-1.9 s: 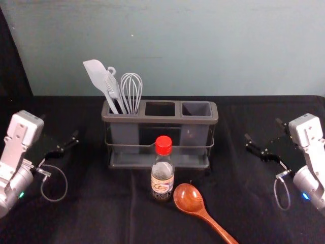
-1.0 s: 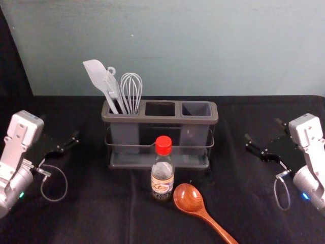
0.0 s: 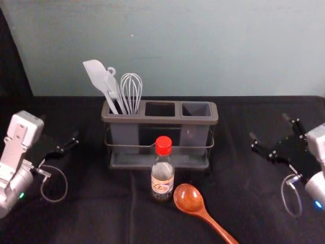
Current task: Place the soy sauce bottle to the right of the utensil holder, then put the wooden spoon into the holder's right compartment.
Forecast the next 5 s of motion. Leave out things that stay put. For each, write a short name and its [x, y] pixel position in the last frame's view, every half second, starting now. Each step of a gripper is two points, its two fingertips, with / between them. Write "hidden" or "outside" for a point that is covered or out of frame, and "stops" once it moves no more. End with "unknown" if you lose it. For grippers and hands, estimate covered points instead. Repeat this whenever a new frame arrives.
soy sauce bottle with red cap: [162, 170] [162, 170] [162, 170] [162, 170] [162, 170] [162, 170] [162, 170] [163, 170] [168, 170] [199, 173] [253, 166]
robot's right gripper: [252, 135]/[282, 117] [230, 165]/[258, 139] [188, 183]/[210, 154] [167, 172]/[187, 145] [153, 159]/[174, 135] [148, 157]/[170, 133] [151, 154]/[167, 135] [156, 149]/[164, 140] [158, 147]/[167, 137] [198, 152]/[208, 141] [260, 142]/[270, 133]

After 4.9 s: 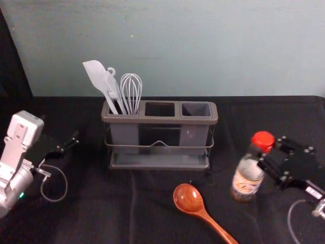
soy sauce bottle with red cap: [251, 169] [263, 151] [248, 133] [236, 133] [229, 131] [232, 132] stops
robot's right gripper: [250, 146]/[260, 137] [265, 127]/[275, 120] [254, 111]/[263, 105] [237, 112]/[246, 105] [233, 110]/[241, 104] [234, 111]/[243, 104] [233, 111]/[241, 105] [231, 111]/[240, 105] [226, 116]/[245, 103] [225, 117]/[248, 101] [241, 103]/[266, 83]

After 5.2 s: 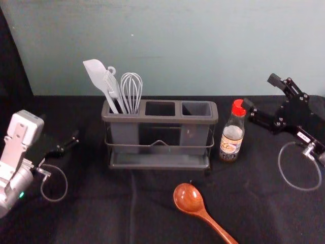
robot's right gripper: [243, 102]/[268, 78] [195, 150]/[217, 120] [178, 195]/[199, 172] [179, 206]/[200, 183] [176, 207]/[196, 183] [175, 206]/[195, 182] [175, 205]/[194, 180] [174, 206]/[193, 181] [173, 208]/[193, 183] stops

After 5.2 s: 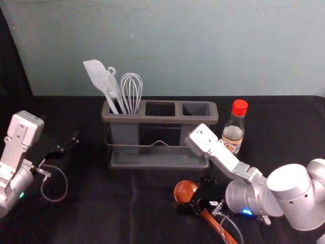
wooden spoon: [201, 209] [201, 205] [206, 170] [211, 127] [219, 70] [207, 43] [186, 40] [175, 48] [178, 60] [186, 75] [199, 92]
robot's right gripper: [174, 206]/[191, 185] [174, 204]/[191, 183] [170, 181]/[189, 158] [182, 109]/[205, 82] [196, 45]/[222, 20] [183, 22]/outside [163, 24]/[186, 4] [150, 31]/[172, 11] [153, 41]/[175, 22] [167, 59]/[188, 38] [184, 79]/[203, 59]

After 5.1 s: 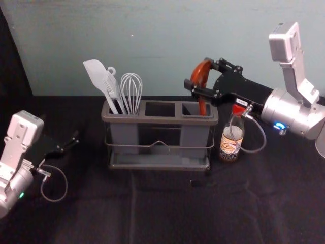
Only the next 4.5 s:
wooden spoon: [201, 96] [197, 107] [196, 107] [192, 106] [187, 105] stops
robot's right gripper: [186, 82]/[204, 62] [183, 97]/[200, 77] [183, 99]/[201, 78] [183, 100]/[203, 77] [198, 84]/[227, 63] [227, 106]/[265, 93] [235, 140]/[271, 133] [226, 154]/[259, 147] stops

